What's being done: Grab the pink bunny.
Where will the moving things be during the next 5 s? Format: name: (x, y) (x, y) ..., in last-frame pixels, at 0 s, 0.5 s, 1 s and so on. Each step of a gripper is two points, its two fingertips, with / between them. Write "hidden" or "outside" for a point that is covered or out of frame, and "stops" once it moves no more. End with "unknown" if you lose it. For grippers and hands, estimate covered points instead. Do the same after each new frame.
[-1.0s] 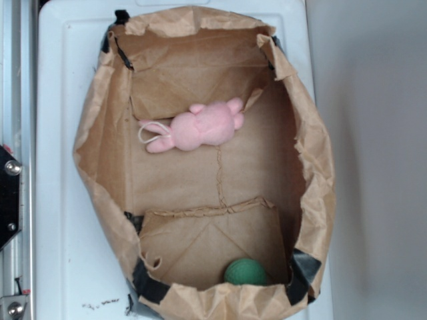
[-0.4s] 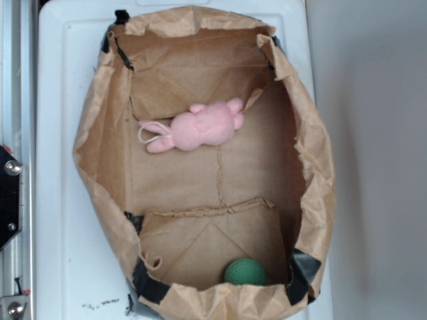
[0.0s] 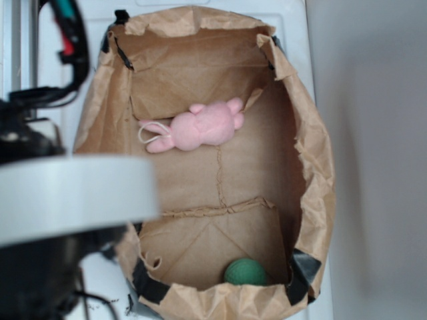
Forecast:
black robot gripper: outside outside outside (196, 194)/(196, 113) (201, 191)/(200, 110) (206, 187)/(205, 107) (216, 182)/(214, 104) (227, 177)/(225, 101) (232, 167)/(231, 96) (216, 163)/(217, 97) (193, 167)/(194, 103)

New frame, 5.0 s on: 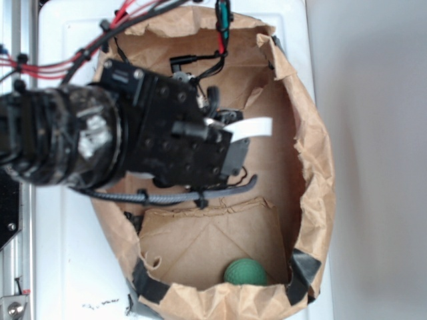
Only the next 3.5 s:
pink plush bunny: hidden (187, 137) (187, 135) (189, 136) (196, 135) (196, 138) (185, 143) (187, 145)
black robot gripper: (193, 167)/(194, 103) (183, 159)/(184, 116) (182, 151)/(180, 124) (187, 151)/(184, 124) (199, 155)/(194, 123) (194, 161)/(190, 125) (174, 167)/(171, 129) (176, 170)/(173, 131)

